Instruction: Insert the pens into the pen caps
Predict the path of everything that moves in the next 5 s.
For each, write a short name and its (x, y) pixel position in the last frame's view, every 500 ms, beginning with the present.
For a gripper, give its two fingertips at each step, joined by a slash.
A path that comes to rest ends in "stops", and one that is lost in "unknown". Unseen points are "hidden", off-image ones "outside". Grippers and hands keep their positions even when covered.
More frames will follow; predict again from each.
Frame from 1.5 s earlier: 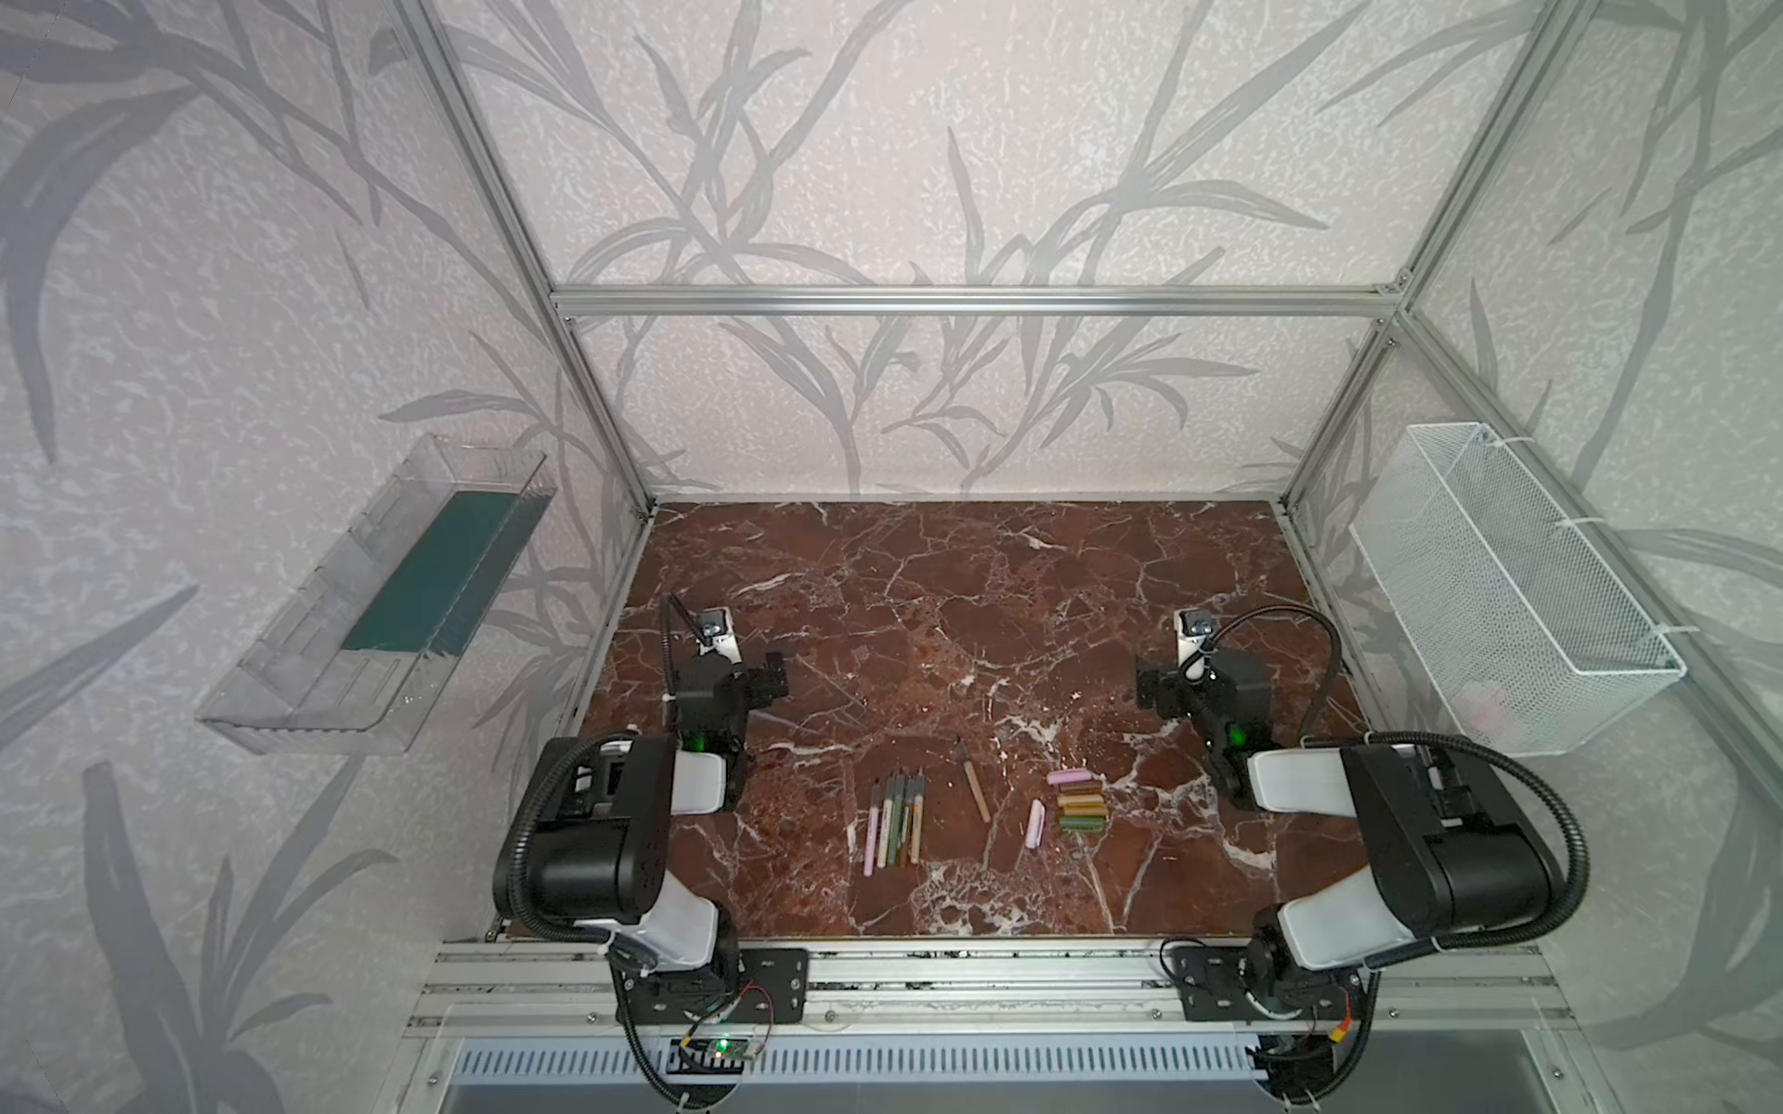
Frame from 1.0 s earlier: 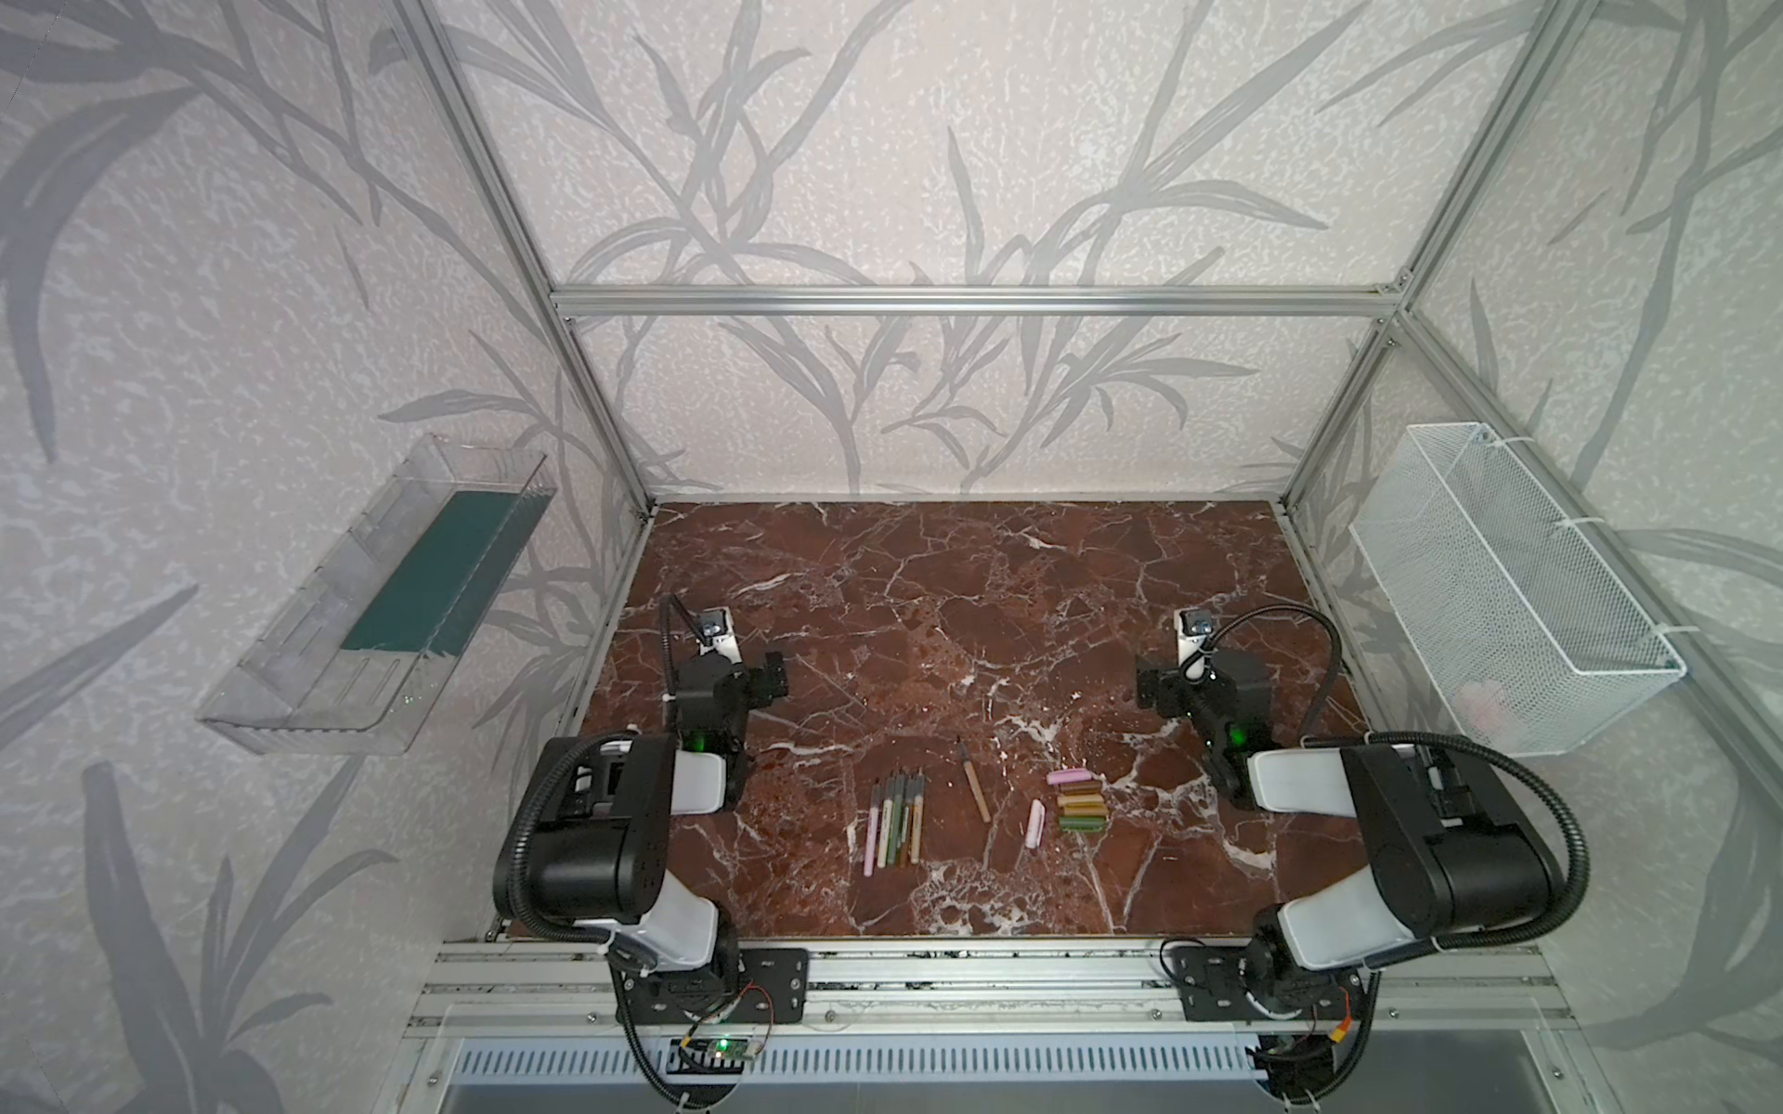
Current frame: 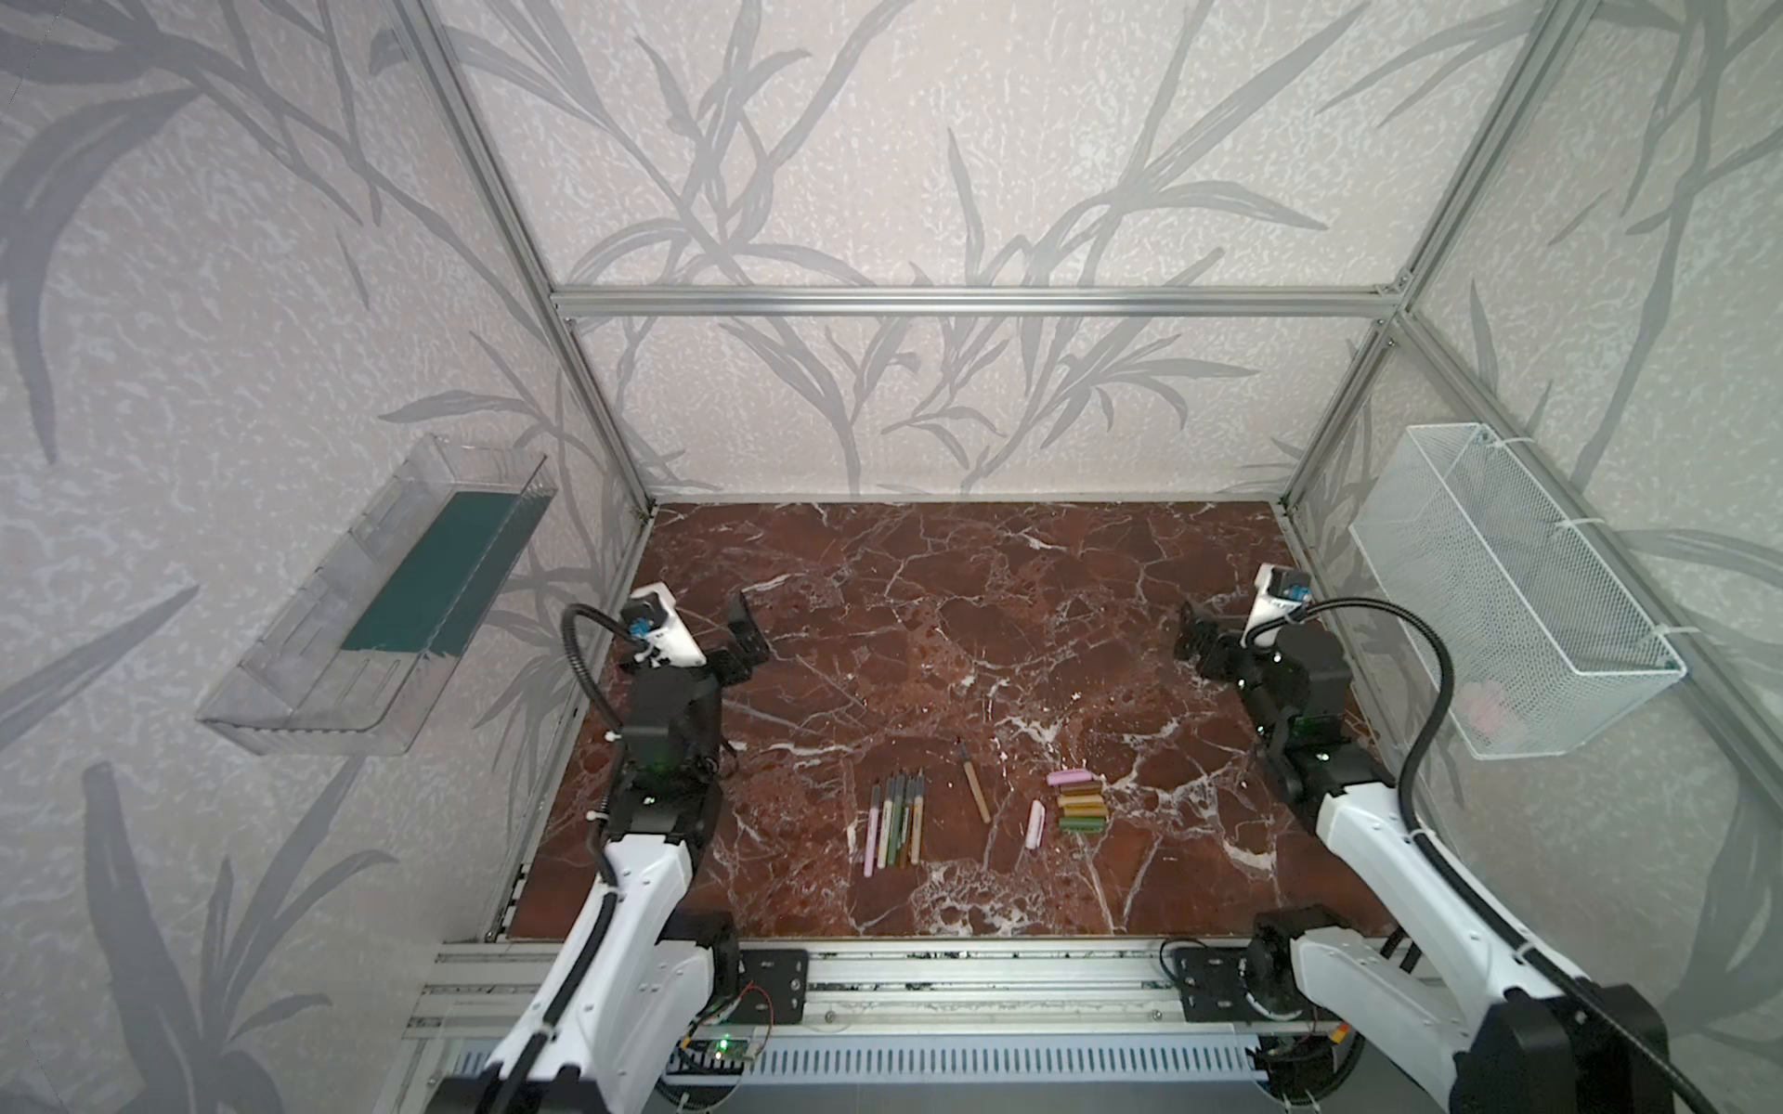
left gripper: (744, 593)/(763, 649) (788, 649)/(798, 695) (833, 705)/(833, 741) (886, 735)/(886, 767) (939, 765)/(939, 794) (984, 794)/(967, 822) (984, 802)/(967, 833) (992, 797)/(975, 827) (994, 792)/(977, 820) (1005, 791)/(991, 813) (1016, 790)/(1005, 807)
right gripper: (1184, 607)/(1178, 652) (1124, 674)/(1123, 716) (1064, 741)/(1067, 780) (1079, 743)/(1082, 780) (1095, 746)/(1097, 780) (1100, 749)/(1103, 783) (1103, 752)/(1106, 785) (1098, 755)/(1100, 788) (1095, 755)/(1098, 788) (1112, 753)/(1115, 787) (1128, 752)/(1131, 786)

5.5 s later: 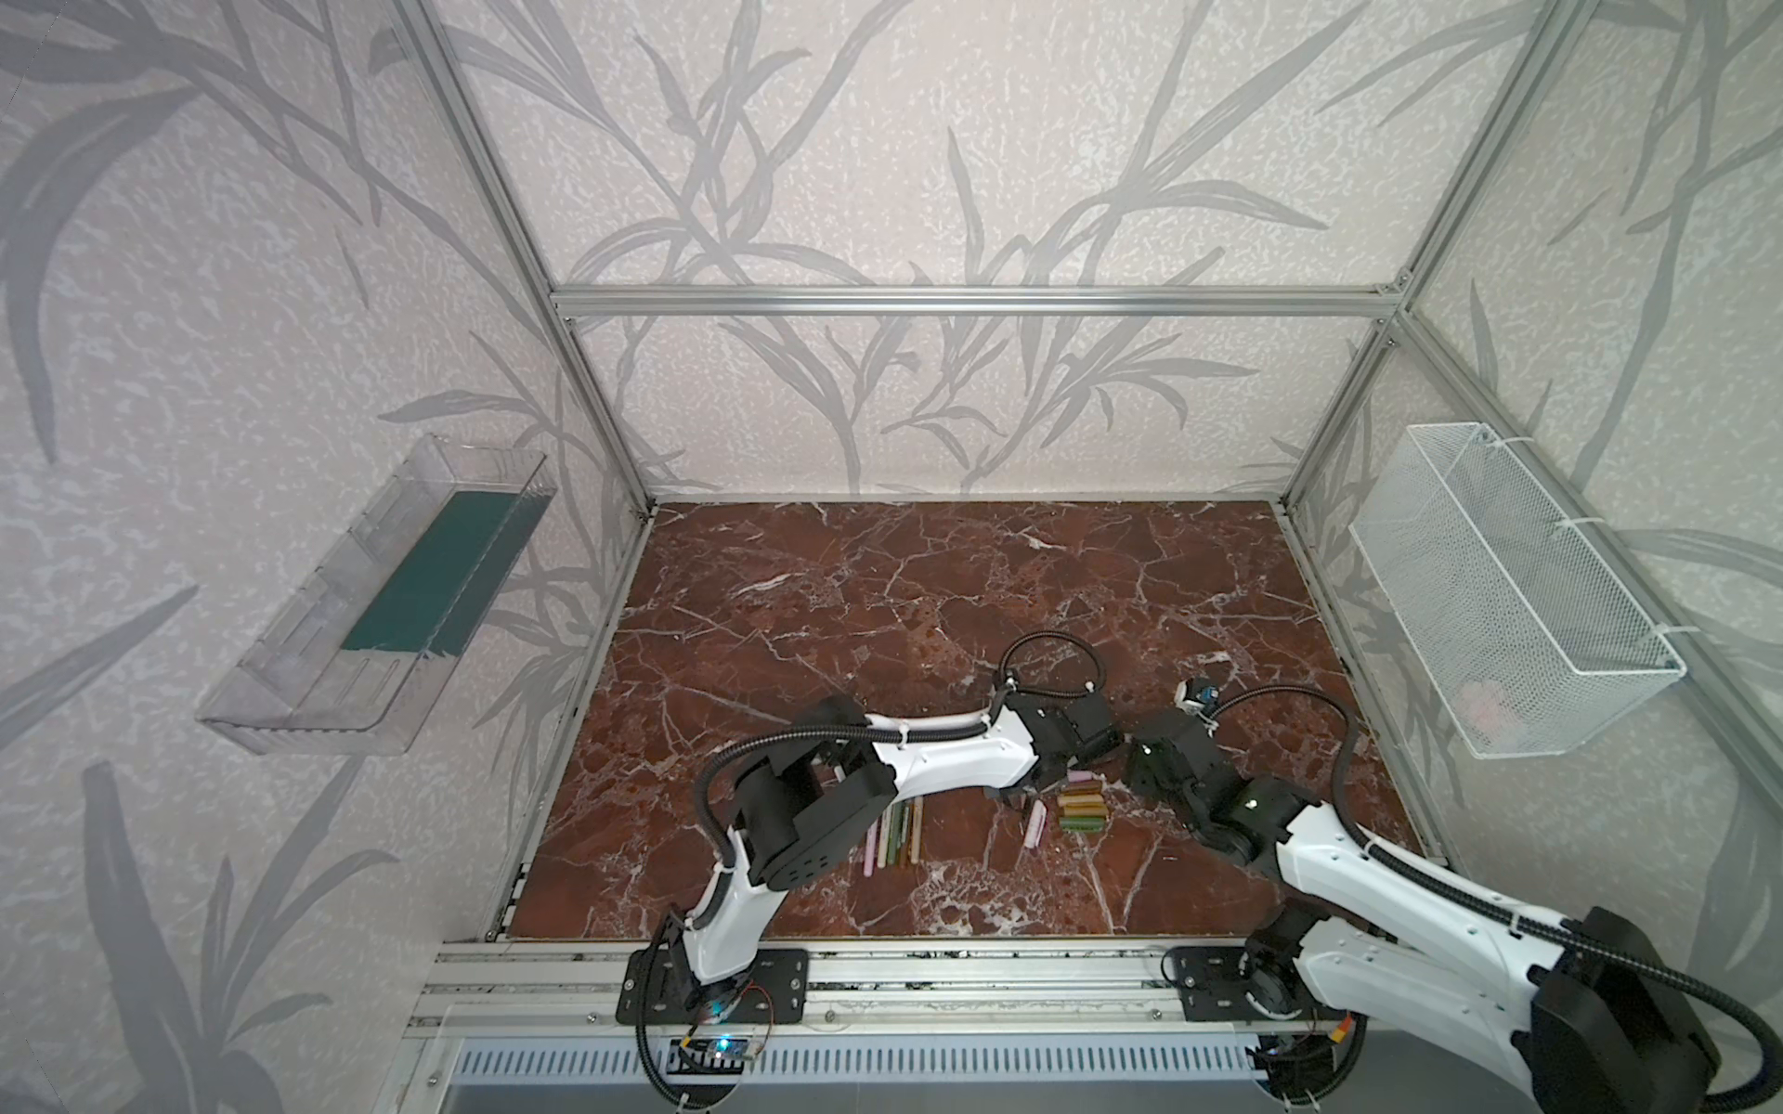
brown pen: hidden hidden hidden hidden hidden (889, 746) (897, 746) (903, 748) stops
pink pen cap: (1034, 822) (1034, 822) (1034, 822) (1034, 822) hidden hidden hidden hidden (1028, 769) (1011, 792) (995, 797)
left gripper: (1025, 788)/(1017, 802) (1028, 788)/(1020, 799) (1022, 791)/(1014, 805) (997, 774)/(995, 788) (946, 760)/(943, 773) (894, 746)/(891, 758) (902, 748)/(899, 758) (910, 749)/(908, 758) stops
right gripper: (1128, 755)/(1131, 788) (1131, 760)/(1134, 794) (1125, 774)/(1128, 808) (1064, 805)/(1067, 838) (1024, 812)/(1025, 842) (984, 819)/(984, 847) (973, 819)/(972, 845) (985, 822)/(982, 842) (1013, 793)/(1014, 808) (1034, 771)/(1041, 810) (1023, 783)/(1029, 819)

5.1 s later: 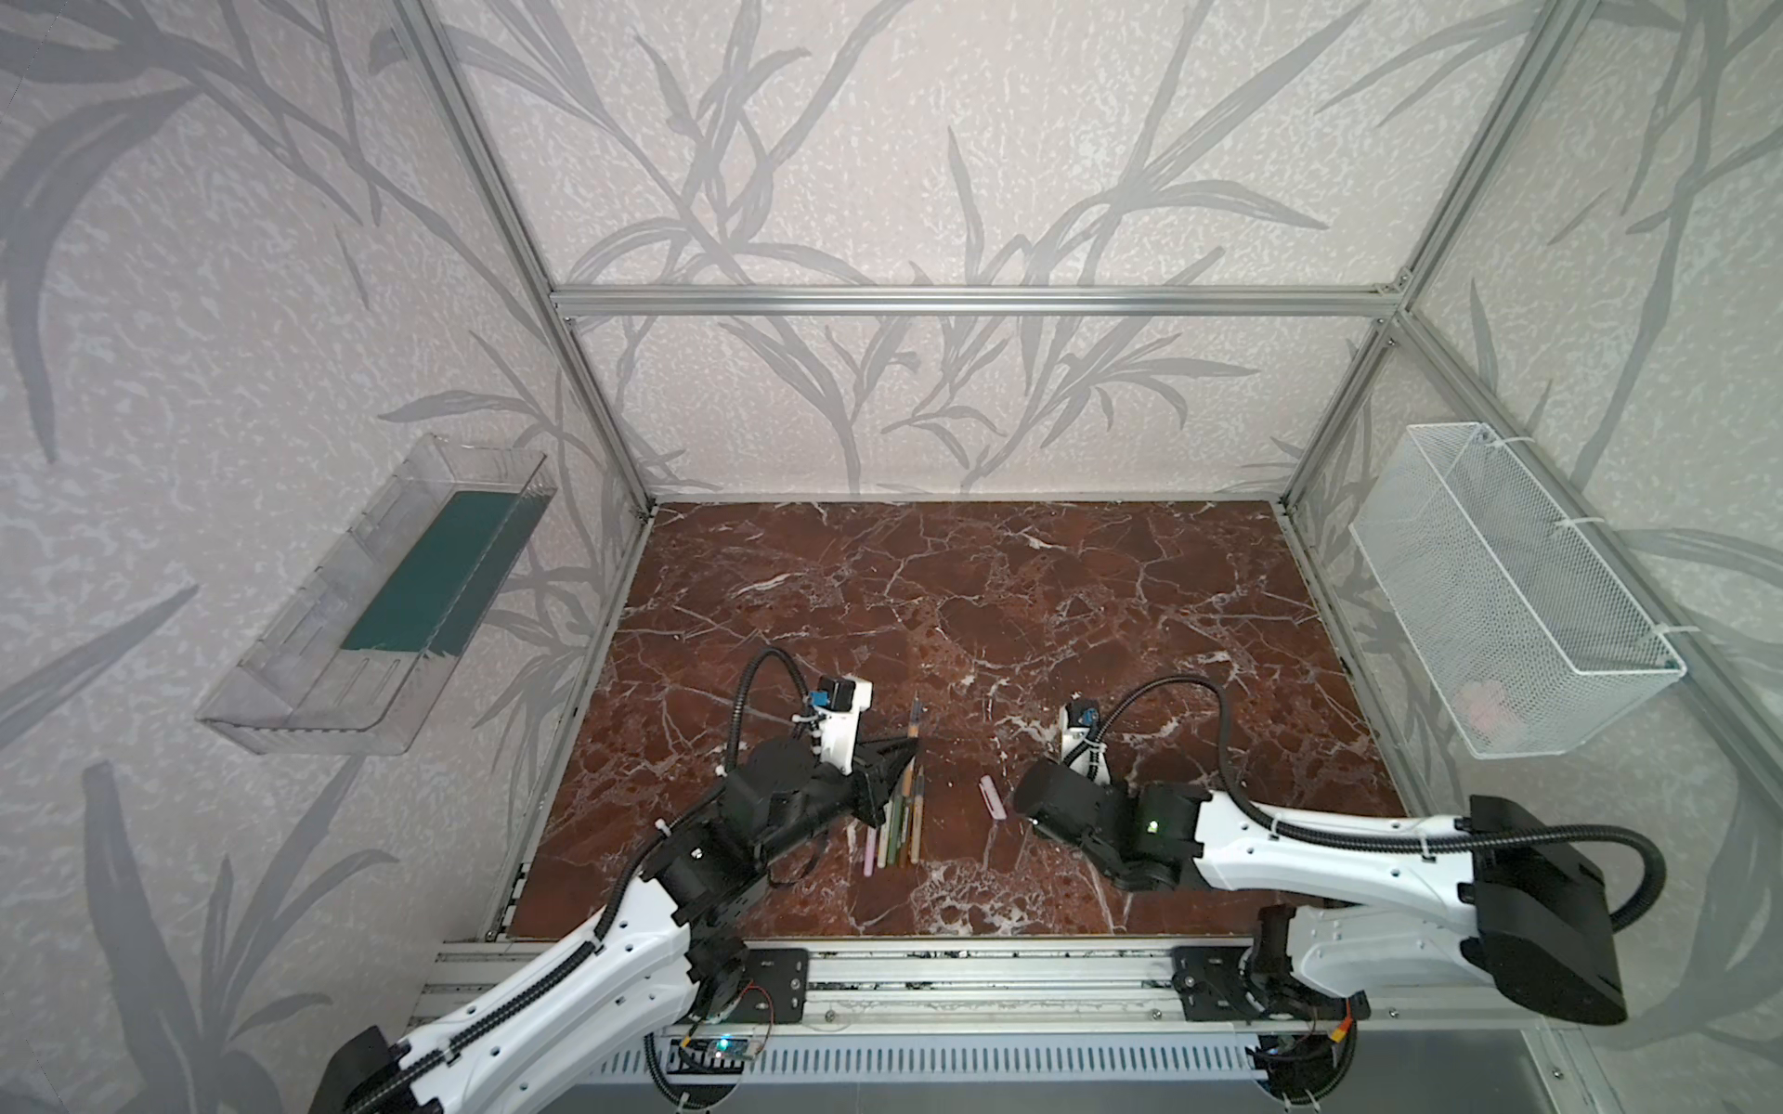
right gripper: (1020, 785)/(1025, 819) (1061, 780)/(1064, 810) (1058, 772)/(1061, 804) (1055, 765)/(1058, 798) (1053, 760)/(1056, 793) (1053, 759)/(1056, 790) (1053, 758)/(1056, 788) (1052, 758)/(1057, 788) (1051, 758)/(1058, 788) (1042, 753)/(1049, 776) (1042, 752)/(1047, 765)

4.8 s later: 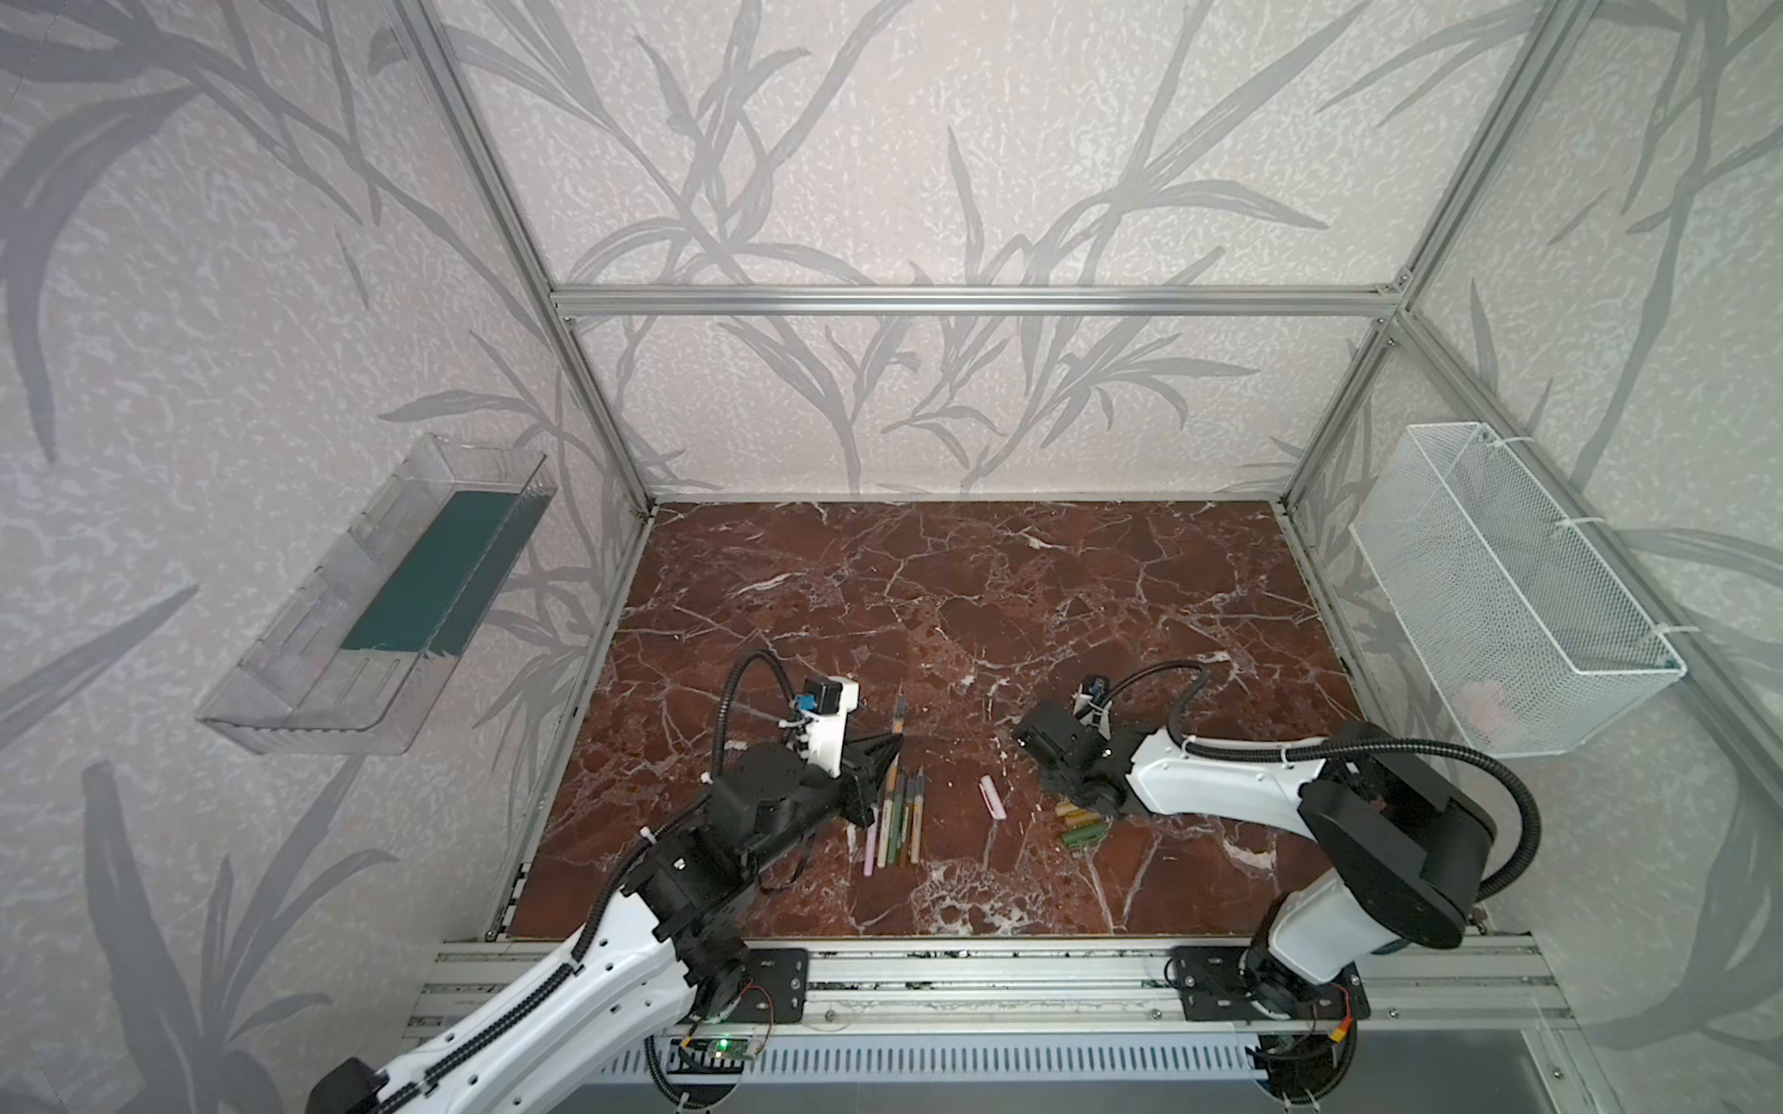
brown pen: (894, 741) (922, 749) (946, 755) (990, 790) (1019, 805) (1012, 790) stops
brown pen cap: hidden hidden (1073, 762) (1058, 725) (1039, 692) (1032, 696) (1028, 705) stops
left gripper: (903, 735)/(903, 744) (929, 743)/(929, 751) (952, 749)/(952, 758) (996, 783)/(996, 791) (1024, 797)/(1024, 805) (1020, 782)/(1020, 790) stops
right gripper: (1034, 749)/(1039, 763) (1055, 755)/(1058, 768) (1073, 758)/(1073, 771) (1058, 715)/(1058, 727) (1039, 676)/(1039, 687) (1035, 677)/(1035, 689) (1031, 685)/(1031, 696) (1036, 682)/(1036, 693) (1031, 682)/(1031, 693) stops

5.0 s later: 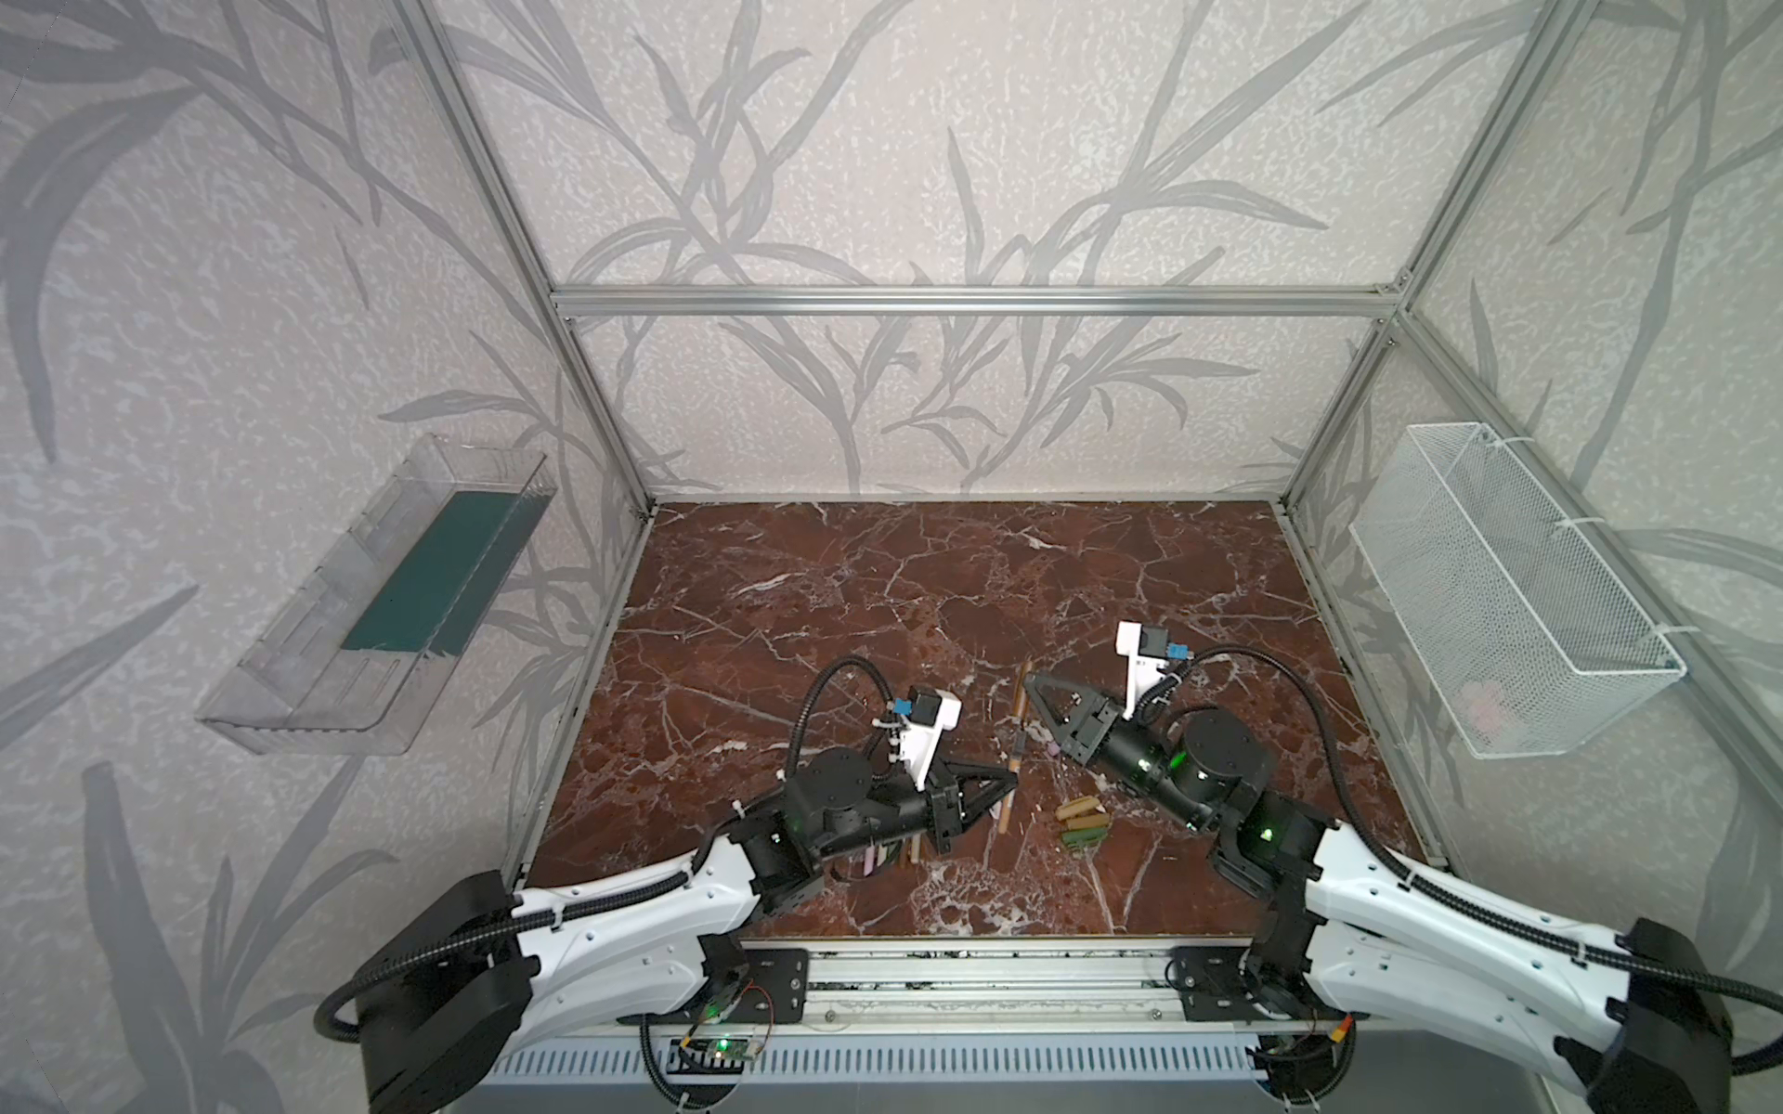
brown pen: (1008, 780) (1008, 780) (995, 771) (975, 744) (956, 716) stops
brown pen cap: (1020, 705) (1014, 696) hidden hidden (691, 546) (691, 546) (691, 546) hidden hidden hidden hidden
left gripper: (1017, 774)/(1017, 783) (1017, 774)/(1017, 783) (1000, 763)/(1000, 771) (978, 735)/(978, 746) (956, 707)/(956, 721) (967, 696)/(964, 727) (928, 615)/(925, 649) (802, 546)/(800, 575) (734, 518)/(729, 548) (722, 523)/(716, 554) (726, 522)/(715, 551)
right gripper: (1022, 680)/(1022, 691) (1025, 680)/(1025, 691) (1039, 682)/(1039, 693) (1031, 689)/(1035, 717) (1022, 696)/(1031, 741) (1003, 721)/(1011, 760) (992, 716)/(1000, 758) (998, 724)/(1012, 767) (998, 732)/(1017, 776) (994, 739)/(1014, 783) (979, 742)/(999, 784)

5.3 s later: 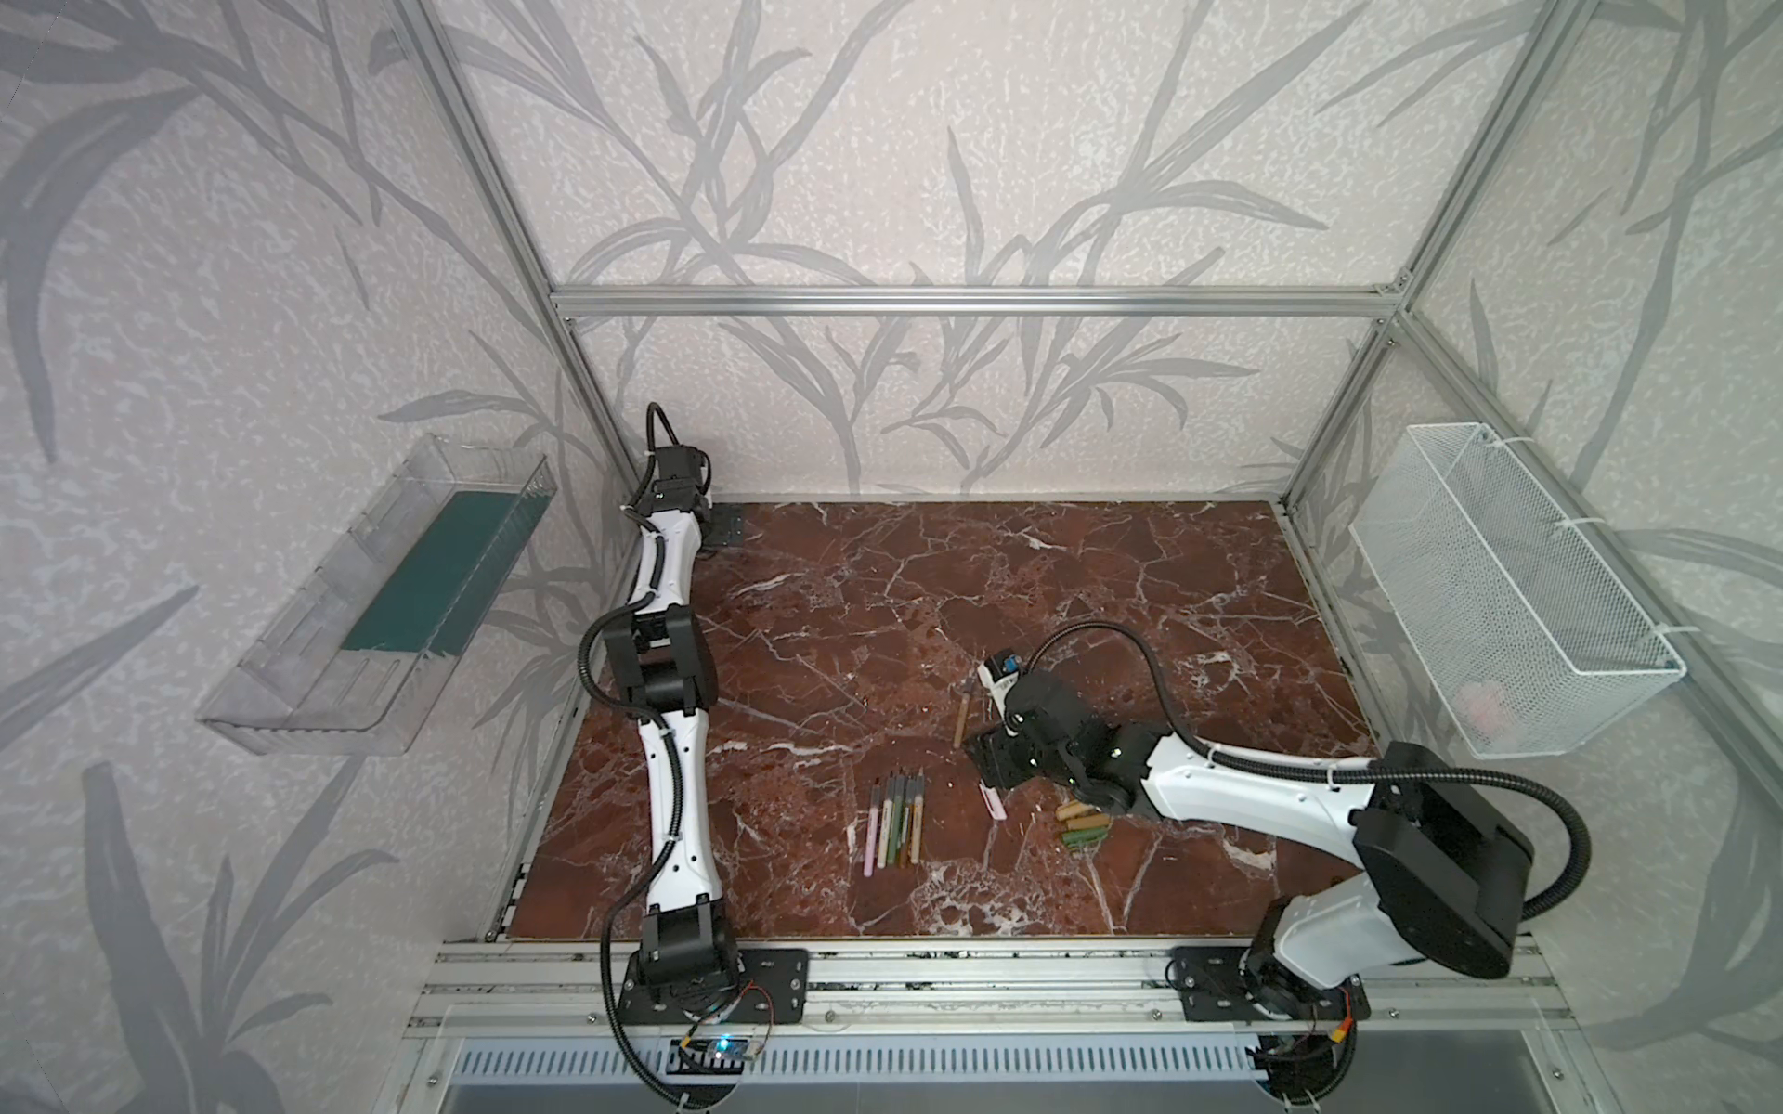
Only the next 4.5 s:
left gripper: (730, 518)/(713, 546) (726, 516)/(722, 542) (724, 518)/(725, 542) (722, 525)/(720, 548) (729, 532)/(725, 552) (743, 543)/(737, 558) (810, 579)/(806, 593) (860, 616)/(857, 629) (866, 640)/(864, 651) (880, 634)/(878, 646)
right gripper: (967, 744)/(986, 783) (968, 740)/(988, 781) (971, 738)/(990, 780) (974, 738)/(994, 780) (981, 737)/(1002, 780) (985, 735)/(1007, 780) (969, 734)/(987, 775) (953, 727)/(967, 765) (941, 713)/(954, 747) (942, 709)/(952, 738)

